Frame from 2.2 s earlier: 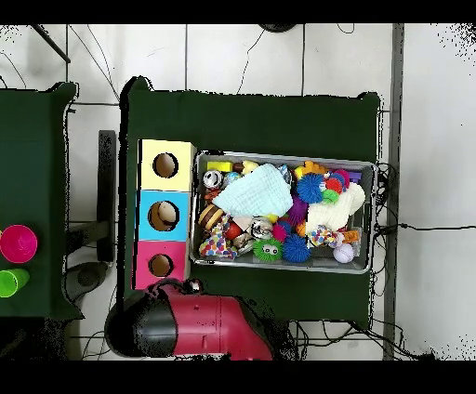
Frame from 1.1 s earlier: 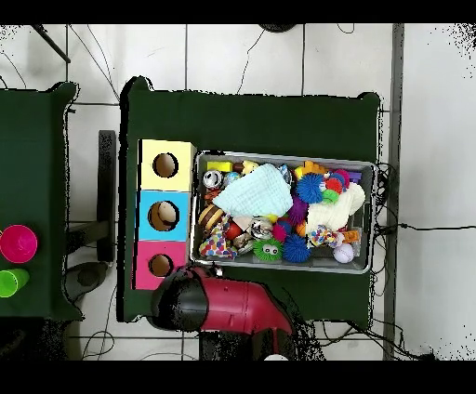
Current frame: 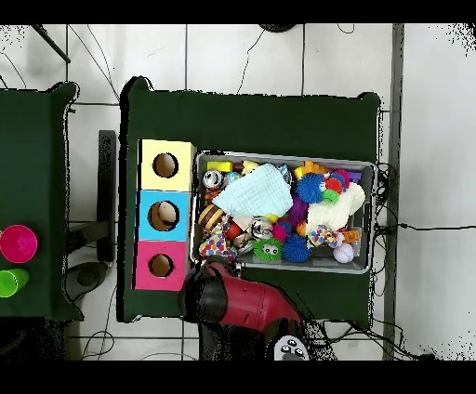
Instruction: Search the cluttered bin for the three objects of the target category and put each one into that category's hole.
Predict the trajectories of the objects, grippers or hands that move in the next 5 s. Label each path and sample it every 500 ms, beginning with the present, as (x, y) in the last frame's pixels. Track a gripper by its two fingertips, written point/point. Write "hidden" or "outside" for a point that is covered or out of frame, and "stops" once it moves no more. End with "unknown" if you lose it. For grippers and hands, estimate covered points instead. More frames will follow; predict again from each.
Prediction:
polka-dot bean bag: (218, 242) (218, 241) (221, 239) (226, 238) (229, 238) (229, 237) hidden hidden hidden (233, 242) (233, 242)
gripper: (219, 259)/(234, 260) (223, 252)/(237, 254) (231, 247)/(245, 250) (239, 243)/(252, 245) (239, 234)/(253, 236) (234, 228)/(248, 230) (232, 223)/(246, 225) (233, 213)/(248, 214) (237, 200)/(253, 201) (242, 183)/(258, 184) (247, 169)/(263, 170)

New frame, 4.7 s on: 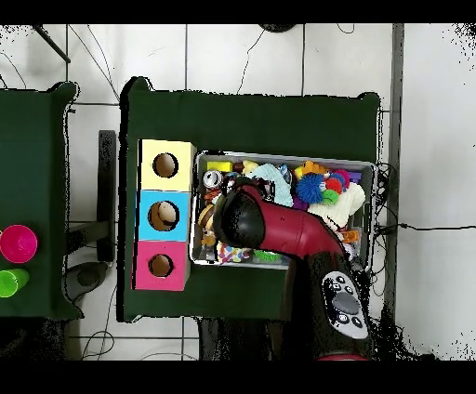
gripper: (244, 177)/(259, 178) (249, 166)/(264, 168) (254, 165)/(269, 166) (251, 172)/(266, 173) (247, 177)/(261, 177) (245, 176)/(259, 176) (239, 174)/(253, 174) (236, 172)/(250, 172) (242, 174)/(256, 174) (246, 176)/(260, 176) (247, 175)/(260, 175)

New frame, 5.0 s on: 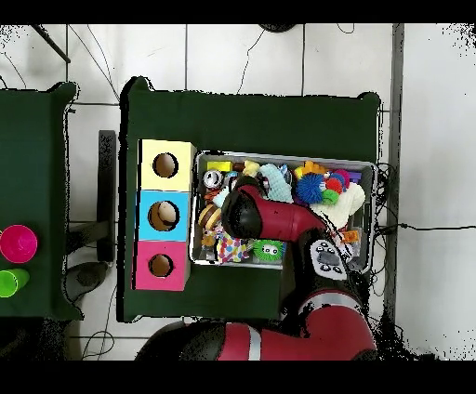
small yellow plush toy: (251, 169) (251, 169) (251, 169) (253, 169) (254, 169) (252, 168) (252, 168) (252, 167) (251, 168) (242, 172) (233, 179)
gripper: (247, 175)/(260, 175) (248, 173)/(262, 172) (248, 171)/(261, 171) (250, 170)/(263, 170) (251, 169)/(265, 169) (255, 170)/(260, 170) (257, 171)/(257, 171) (257, 171)/(257, 171) (257, 172)/(257, 172) (247, 176)/(247, 176) (238, 184)/(238, 184)

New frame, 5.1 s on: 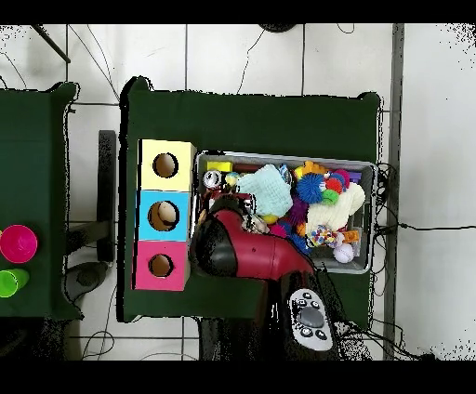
small yellow plush toy: (231, 181) (217, 193) (202, 207) (196, 224) (194, 238) (186, 249) (181, 253) (179, 253) (175, 257) (170, 258) (169, 258)
gripper: (237, 186)/(237, 186) (223, 198)/(223, 198) (207, 211)/(207, 211) (202, 228)/(202, 228) (199, 243)/(199, 243) (194, 252)/(194, 252) (186, 258)/(186, 258) (188, 256)/(188, 256) (181, 259)/(181, 259) (176, 262)/(176, 262) (175, 261)/(175, 261)

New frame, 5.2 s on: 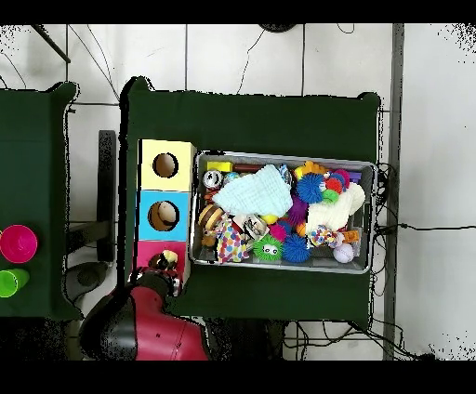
gripper: (176, 261)/(176, 261) (174, 265)/(174, 265) (173, 262)/(173, 262) (174, 256)/(174, 256) (176, 253)/(183, 255) (172, 252)/(187, 255) (167, 253)/(182, 256) (163, 255)/(178, 258) (166, 250)/(181, 253) (175, 244)/(190, 248) (175, 240)/(190, 244)

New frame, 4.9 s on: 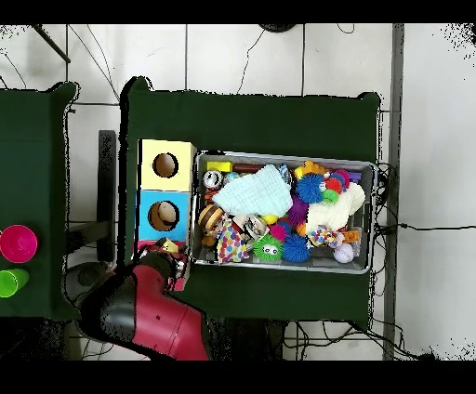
gripper: (174, 240)/(190, 244) (183, 241)/(183, 241) (182, 237)/(182, 237) (182, 226)/(182, 226) (179, 227)/(179, 227) (178, 226)/(178, 226) (179, 226)/(179, 226) (184, 226)/(184, 226) (192, 225)/(192, 225) (192, 233)/(192, 233) (185, 241)/(185, 241)

